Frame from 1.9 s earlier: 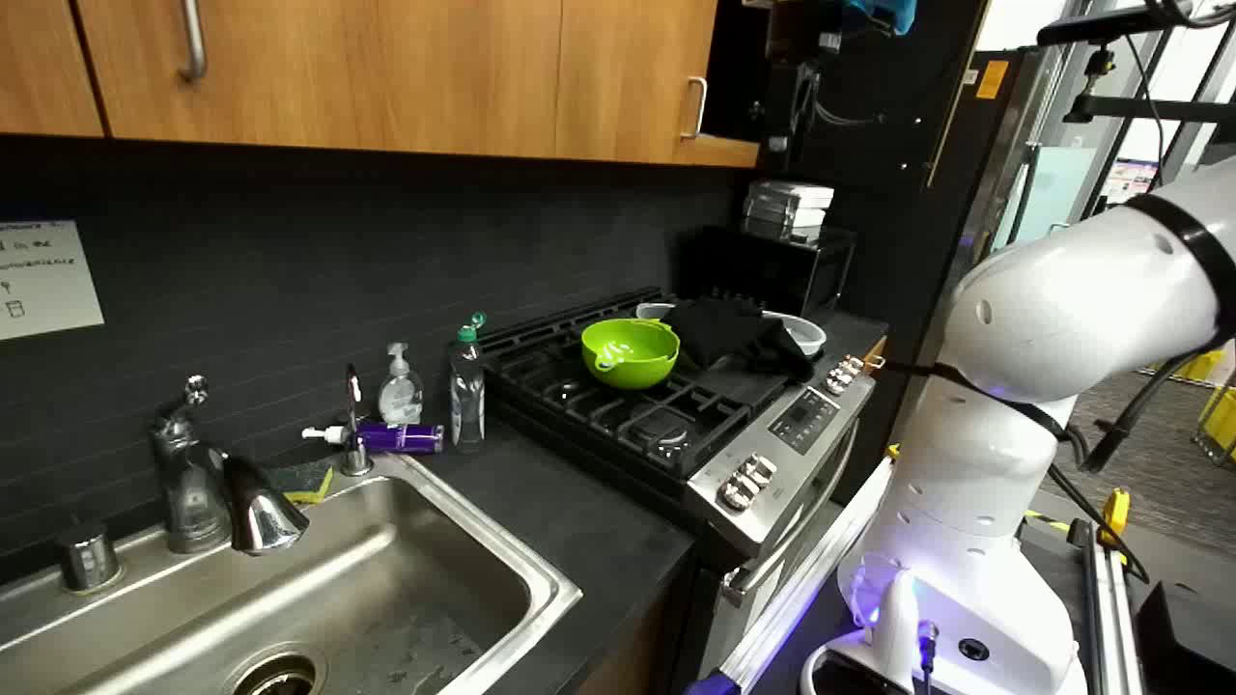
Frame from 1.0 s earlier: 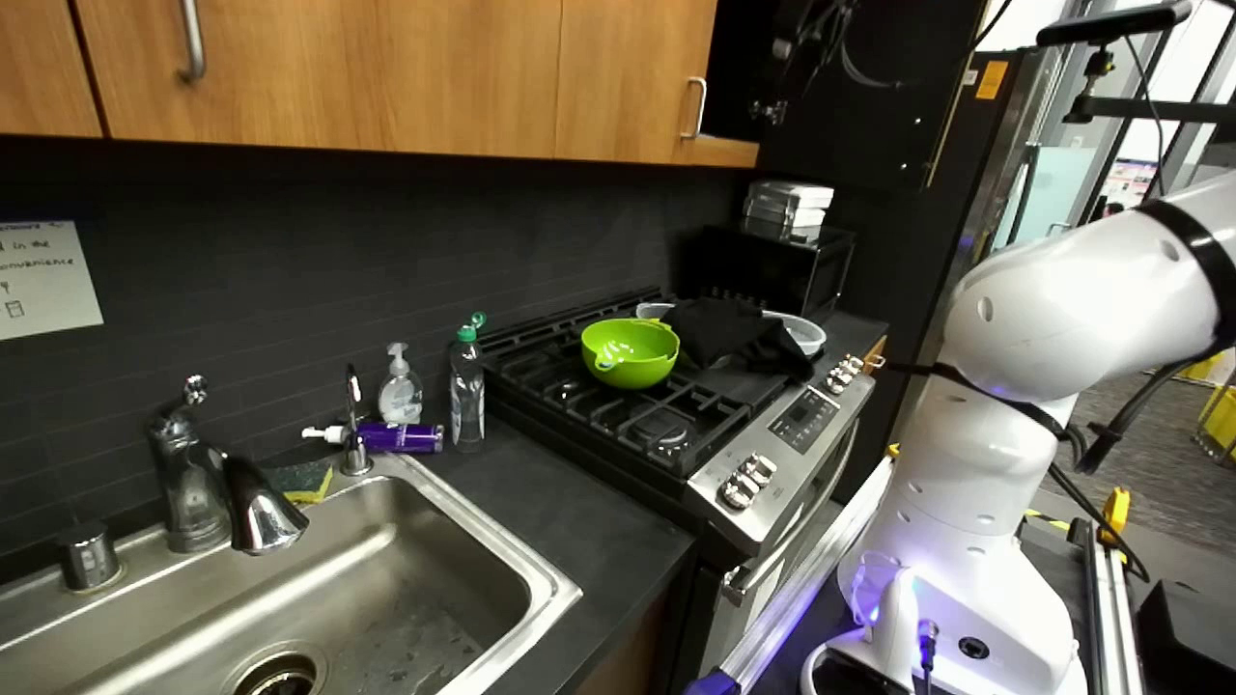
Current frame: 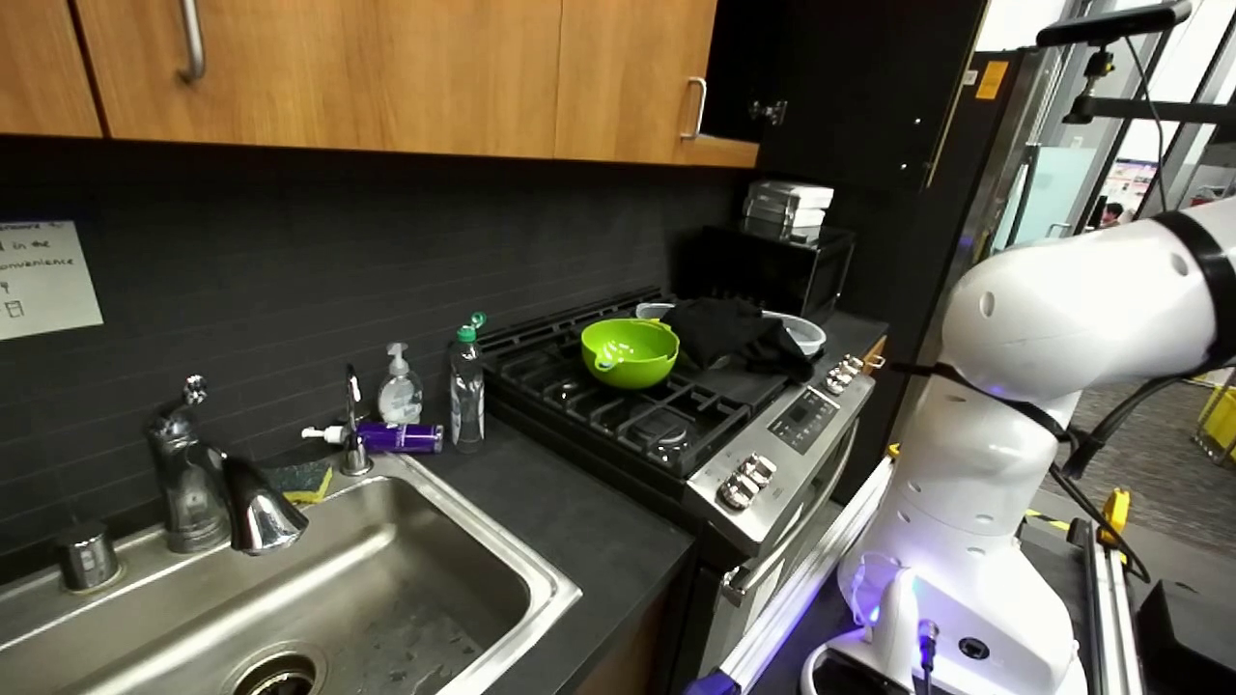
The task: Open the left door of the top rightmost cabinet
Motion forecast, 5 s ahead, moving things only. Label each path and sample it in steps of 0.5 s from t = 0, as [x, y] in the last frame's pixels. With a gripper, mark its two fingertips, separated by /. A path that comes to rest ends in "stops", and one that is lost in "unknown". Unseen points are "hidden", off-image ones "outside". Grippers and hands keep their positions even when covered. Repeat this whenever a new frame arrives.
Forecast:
gripper: outside outside outside outside [783, 20]/outside [756, 73]/[720, 45] [768, 103]/[731, 81] [734, 109]/[706, 74] [738, 119]/[710, 92] [715, 118]/[688, 94] [708, 98]/[679, 72]

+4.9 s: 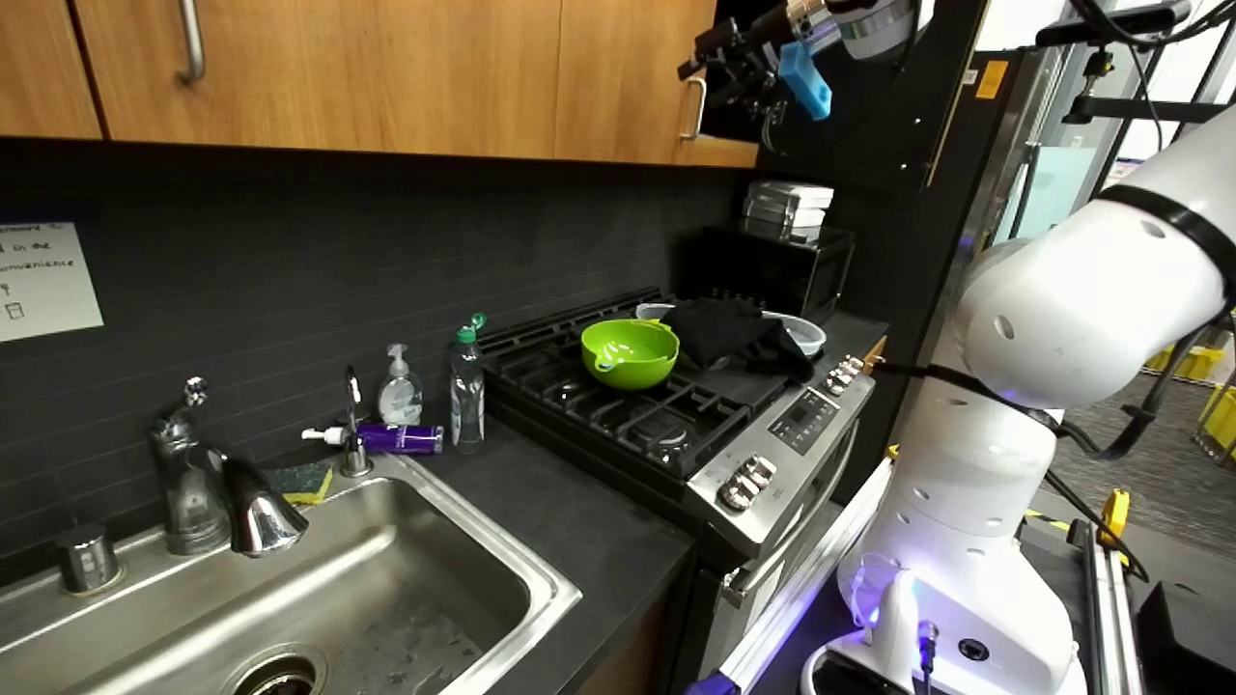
gripper: [709, 103]/[681, 77] [715, 98]/[685, 70] [752, 100]/[721, 70] [736, 90]/[706, 60] [738, 103]/[708, 76] [726, 103]/[697, 78] [723, 107]/[694, 82] [720, 113]/[691, 89] [709, 116]/[686, 97] [699, 110]/[692, 105] [699, 110]/[693, 105]

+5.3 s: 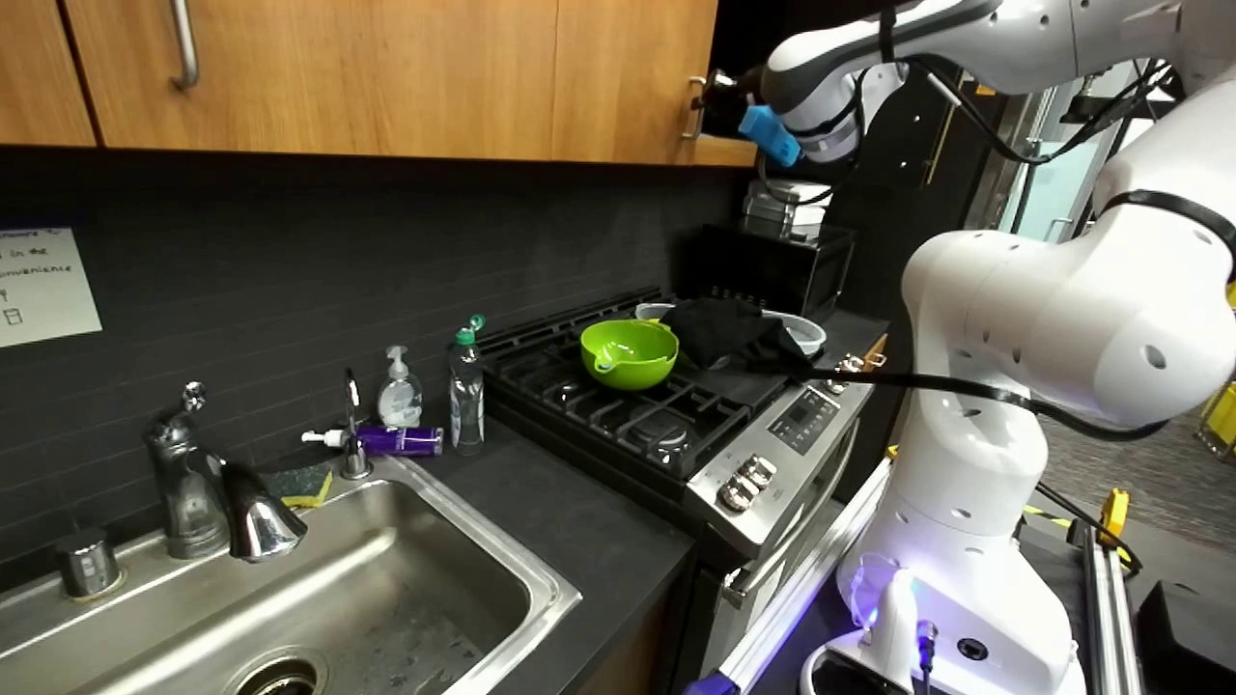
wooden cabinet door with metal handle: [631, 79] [646, 81] [657, 83] [674, 84] [686, 86] [695, 87] stops
gripper: [702, 108]/[696, 104] [724, 110]/[718, 105] [742, 112]/[735, 107] [768, 113]/[759, 109] [791, 92]/[782, 88] [803, 91]/[795, 87] [809, 89]/[800, 85] [810, 89]/[783, 75] [810, 88]/[765, 62] stops

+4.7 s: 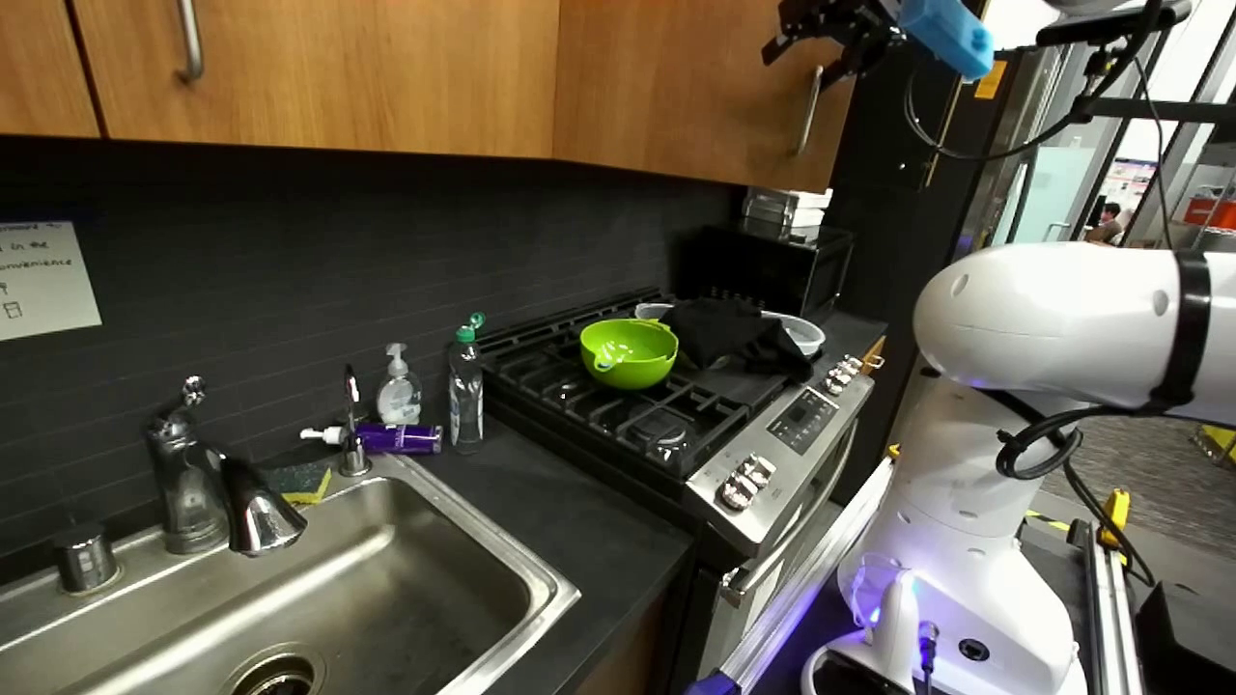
gripper: [811, 87]/[765, 61] [812, 85]/[766, 61] [810, 83]/[764, 62] [806, 82]/[759, 66] [797, 81]/[750, 74] [787, 79]/[739, 77] [777, 75]/[727, 77] [772, 73]/[719, 78] [765, 71]/[709, 80] stops

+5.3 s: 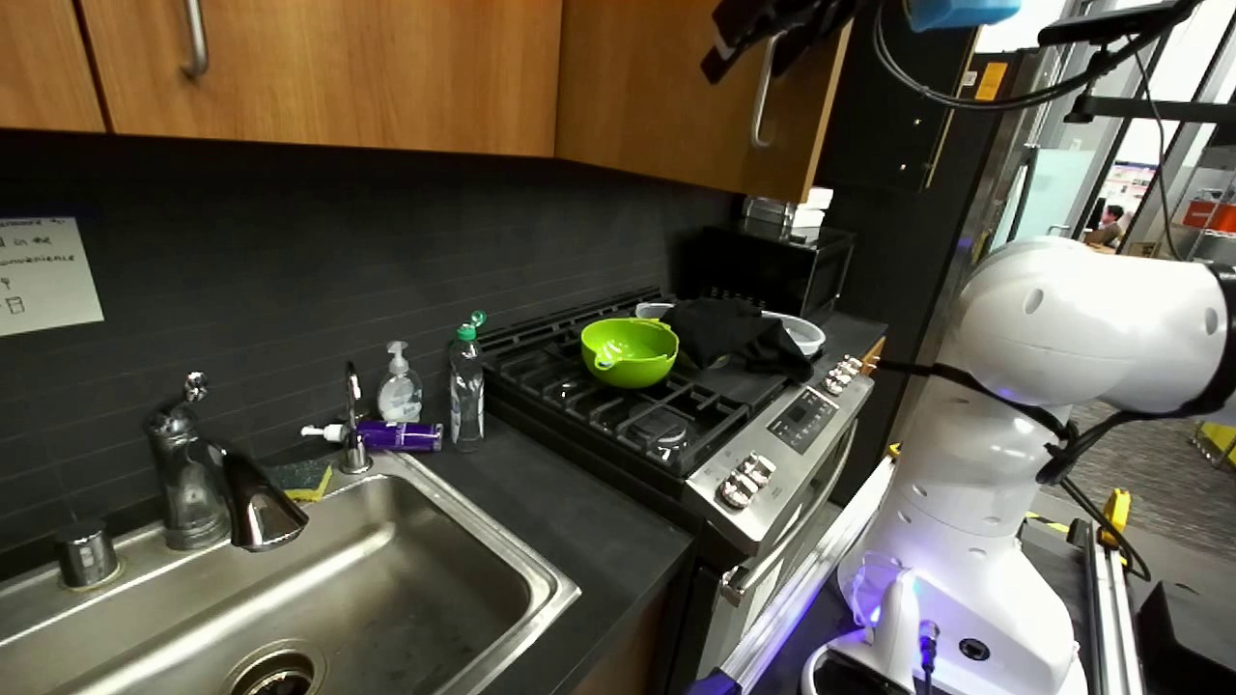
gripper: [765, 71]/[707, 77] [769, 73]/[715, 71] [769, 73]/[714, 70] [767, 72]/[711, 69] [767, 72]/[711, 69] [769, 72]/[713, 69] [775, 81]/[719, 74] [887, 144]/[845, 142] [1009, 110]/[977, 104] outside outside

